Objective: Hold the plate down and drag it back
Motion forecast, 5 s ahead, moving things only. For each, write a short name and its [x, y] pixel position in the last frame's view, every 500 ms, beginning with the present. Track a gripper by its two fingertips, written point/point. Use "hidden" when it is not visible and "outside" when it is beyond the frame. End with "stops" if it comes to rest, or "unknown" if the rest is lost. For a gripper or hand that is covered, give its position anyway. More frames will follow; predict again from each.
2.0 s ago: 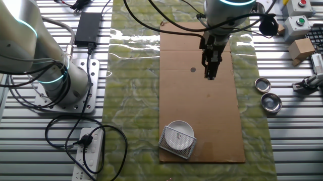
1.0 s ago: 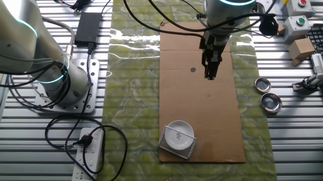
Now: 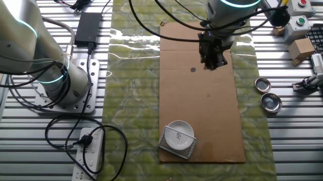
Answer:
gripper: [203, 61]/[207, 69] [205, 68]/[205, 69] [205, 68]/[205, 69] [205, 68]/[205, 69] [205, 68]/[205, 69] [201, 78]/[201, 78] [189, 103]/[189, 103] [186, 105]/[186, 105] stops

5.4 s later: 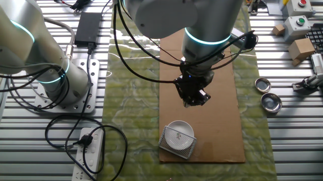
small white plate with flower pattern: [179, 135] [179, 135] [179, 135] [179, 135] [180, 135] [181, 134] [182, 134] [182, 134] [182, 132] [183, 130] [183, 128]
gripper: [187, 106]/[187, 106] [190, 119]/[190, 119] [189, 127]/[189, 127] [186, 129]/[186, 129] [185, 129]/[185, 129] [185, 127]/[185, 127] [185, 127]/[185, 127] [185, 127]/[185, 127] [185, 125]/[185, 125] [185, 123]/[185, 123] [186, 121]/[186, 121]

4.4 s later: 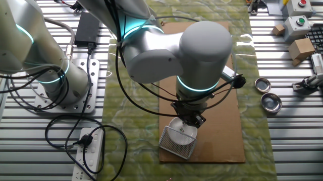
small white plate with flower pattern: [183, 131] [183, 129] [184, 125] [185, 121] [185, 117] [185, 115] stops
gripper: [185, 123]/[185, 123] [186, 122]/[186, 122] [186, 117]/[186, 117] [186, 113]/[186, 113] [186, 109]/[186, 109] [186, 106]/[186, 106] stops

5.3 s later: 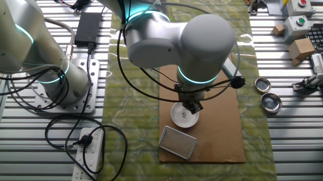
small white plate with flower pattern: [185, 115] [186, 110] [185, 111] [185, 112] [184, 111] [184, 109] [184, 109] [183, 107] [183, 106] stops
gripper: [185, 106]/[185, 106] [184, 101]/[184, 101] [184, 100]/[184, 100] [183, 105]/[183, 105] [185, 104]/[185, 104] [186, 103]/[186, 103] [186, 102]/[186, 102] [186, 101]/[186, 101] [186, 101]/[186, 101] [186, 99]/[186, 99] [187, 97]/[187, 97]

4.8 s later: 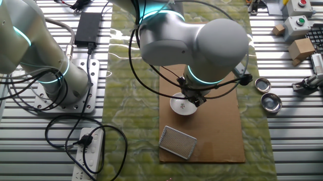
small white plate with flower pattern: [184, 104] [183, 105] [183, 106] [183, 106] [182, 106] [182, 105] [183, 104] [183, 102] [183, 99] [184, 97] [184, 96]
gripper: [187, 97]/[187, 97] [186, 98]/[186, 98] [185, 101]/[185, 101] [186, 101]/[186, 101] [186, 101]/[186, 101] [186, 99]/[186, 99] [186, 96]/[186, 96] [186, 95]/[186, 95] [186, 92]/[186, 92] [186, 88]/[186, 88] [186, 81]/[186, 81]

